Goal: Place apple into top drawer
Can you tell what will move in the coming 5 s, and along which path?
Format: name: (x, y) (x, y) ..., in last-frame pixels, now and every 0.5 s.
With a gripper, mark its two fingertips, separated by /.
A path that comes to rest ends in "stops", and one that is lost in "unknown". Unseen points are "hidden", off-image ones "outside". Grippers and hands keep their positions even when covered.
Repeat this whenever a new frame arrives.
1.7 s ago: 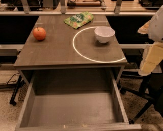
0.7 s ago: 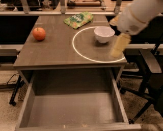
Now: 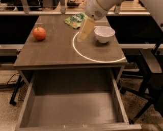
red apple: (39, 34) (39, 34) (39, 34) (39, 34) (39, 34) (39, 34) (39, 34) (39, 34) (46, 34) (56, 35) (68, 38)
robot gripper with yellow fingers: (79, 40)/(79, 7) (81, 41)/(81, 7) (69, 41)/(72, 9) (55, 40)/(61, 13) (46, 41)/(54, 17) (37, 42)/(47, 22) (34, 40)/(41, 26) (33, 37)/(38, 28) (40, 38)/(45, 28) (50, 39)/(55, 28) (63, 43)/(67, 29)

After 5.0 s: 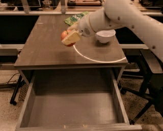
red apple: (68, 38) (80, 45) (86, 52) (90, 58) (98, 68) (106, 82) (105, 87) (99, 89) (90, 93) (83, 95) (77, 98)
robot gripper with yellow fingers: (63, 43)/(67, 29) (74, 50)/(79, 36) (81, 57)/(85, 42) (86, 64)/(88, 48) (95, 75)/(96, 58) (103, 90)/(102, 72) (103, 95)/(102, 77) (97, 98)/(96, 80) (87, 101)/(87, 84) (81, 104)/(80, 87) (75, 106)/(75, 89)

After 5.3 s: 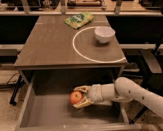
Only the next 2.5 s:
red apple: (76, 98) (77, 102) (77, 101) (76, 102) stops
robot gripper with yellow fingers: (74, 106)/(74, 89) (75, 110)/(77, 86) (81, 117)/(82, 82) (94, 114)/(96, 79) (112, 110)/(116, 73) (134, 93)/(147, 47)

